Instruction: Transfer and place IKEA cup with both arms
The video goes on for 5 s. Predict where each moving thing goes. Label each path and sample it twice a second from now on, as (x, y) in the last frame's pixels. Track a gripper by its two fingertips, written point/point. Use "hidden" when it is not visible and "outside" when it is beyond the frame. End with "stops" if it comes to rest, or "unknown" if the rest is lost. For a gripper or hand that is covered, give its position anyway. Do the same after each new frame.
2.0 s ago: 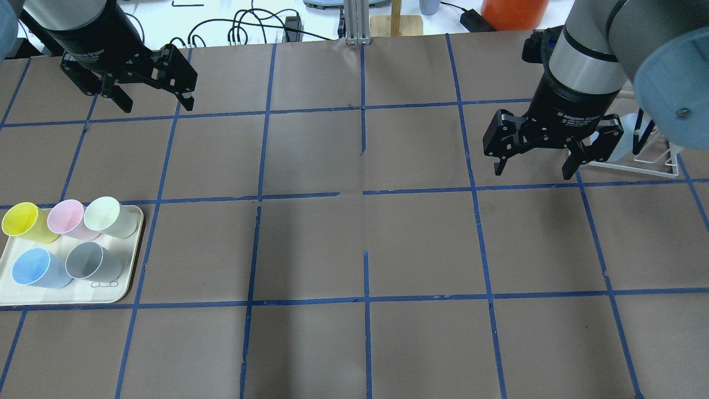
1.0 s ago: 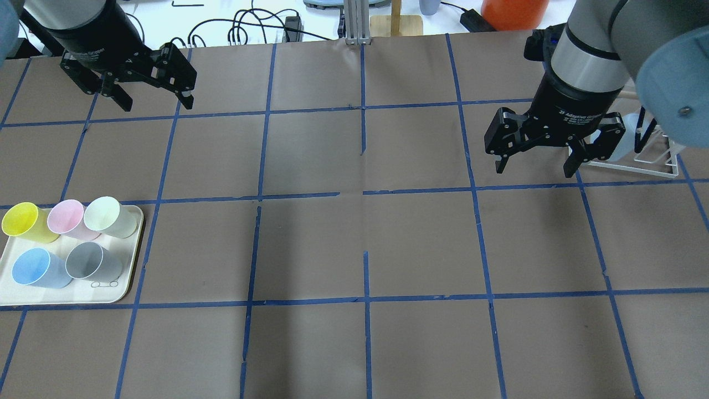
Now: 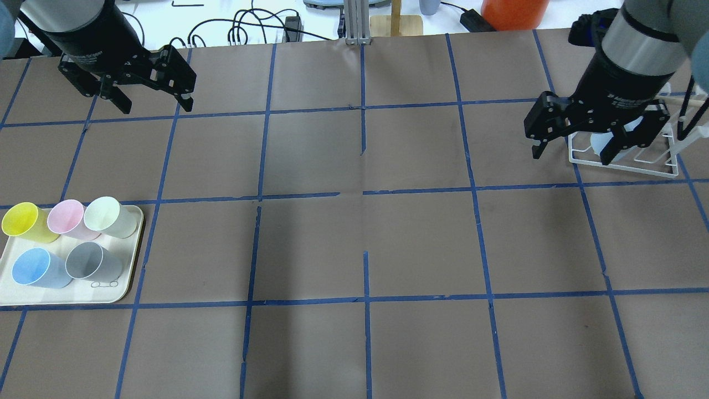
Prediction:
robot's right gripper: (539, 154)/(601, 160) (614, 141)/(675, 144) (640, 127)/(692, 126) (630, 124)/(674, 125) (620, 131)/(661, 131) (618, 131)/(660, 132) (615, 134)/(656, 135) (614, 137)/(655, 138) (610, 139)/(650, 140) (620, 139)/(639, 140) (639, 134)/(639, 134)

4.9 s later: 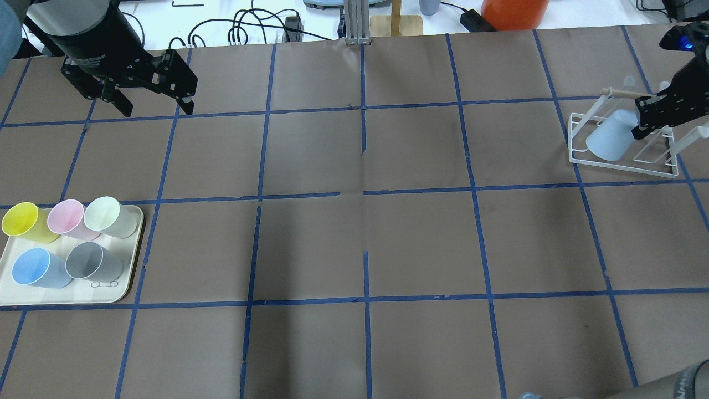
pale blue plastic cup: (613, 134) (616, 134) (616, 136) (613, 136) (612, 136) (611, 135) (610, 135) (612, 135) (618, 134) (641, 125) (633, 122)
robot's right gripper: (637, 135)/(637, 135) (634, 130)/(642, 130) (620, 126)/(658, 125) (609, 125)/(650, 125) (593, 120)/(633, 119) (592, 119)/(632, 118) (592, 124)/(631, 123) (600, 130)/(629, 129) (607, 125)/(637, 125) (630, 116)/(664, 116) (642, 113)/(679, 114)

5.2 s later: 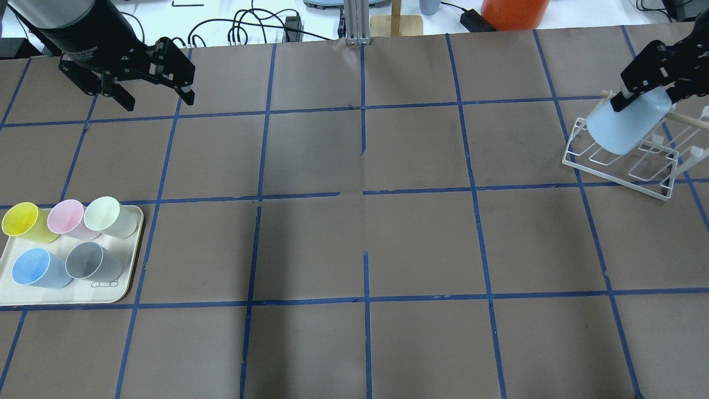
pale blue plastic cup: (628, 120) (530, 106) (448, 91) (390, 81) (365, 82) (362, 85) (363, 85) (363, 86) (362, 86) (355, 93) (342, 106)
robot's left gripper: (136, 106)/(191, 100) (174, 79)/(211, 49) (239, 43)/outside (288, 59)/(265, 15) (320, 77)/(300, 37) (343, 90)/(325, 50) (349, 78)/(340, 57) (348, 69)/(345, 62) (347, 68)/(346, 66) (348, 70)/(348, 68) (345, 92)/(345, 91)
robot's right gripper: (612, 106)/(647, 109) (515, 88)/(540, 99) (448, 71)/(462, 96) (390, 56)/(396, 91) (367, 59)/(373, 96) (366, 60)/(372, 98) (366, 61)/(372, 98) (369, 56)/(376, 104) (379, 53)/(388, 107) (401, 71)/(414, 121) (444, 104)/(466, 147)

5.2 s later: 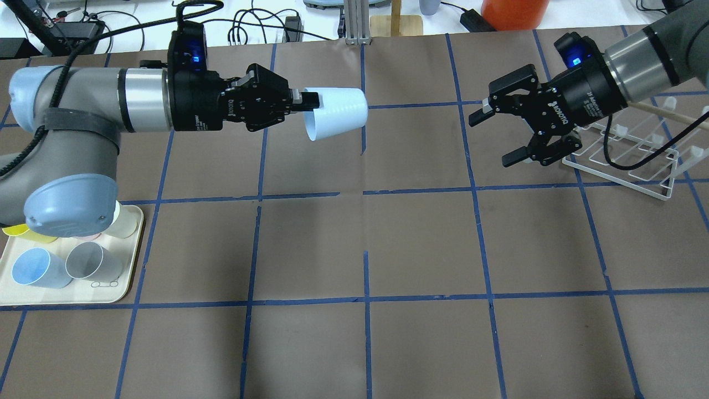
pale blue plastic cup: (336, 112) (205, 108) (79, 151) (9, 195) hidden hidden (1, 269) stops
robot's left gripper: (319, 102)/(319, 101) (207, 97)/(209, 97) (80, 145)/(82, 145) outside outside outside outside outside outside outside/(22, 178) (119, 157)/(167, 151)
robot's right gripper: (471, 124)/(502, 161) (524, 129)/(575, 156) (505, 139)/(566, 154) (500, 146)/(561, 157) stops

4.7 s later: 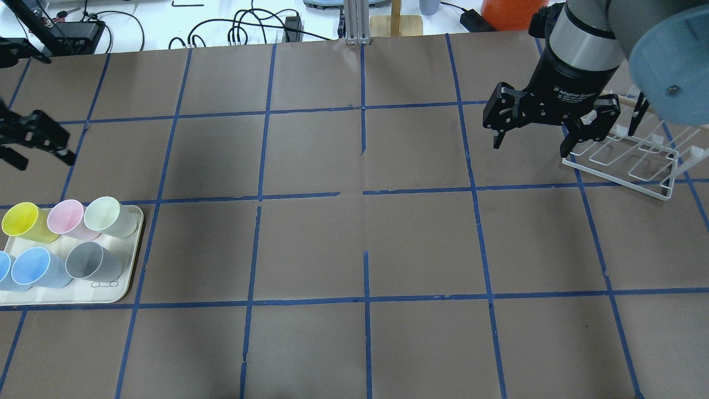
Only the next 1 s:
robot's left gripper: (27, 166)/(72, 161) (153, 159)/(200, 154) (183, 156)/(235, 150)

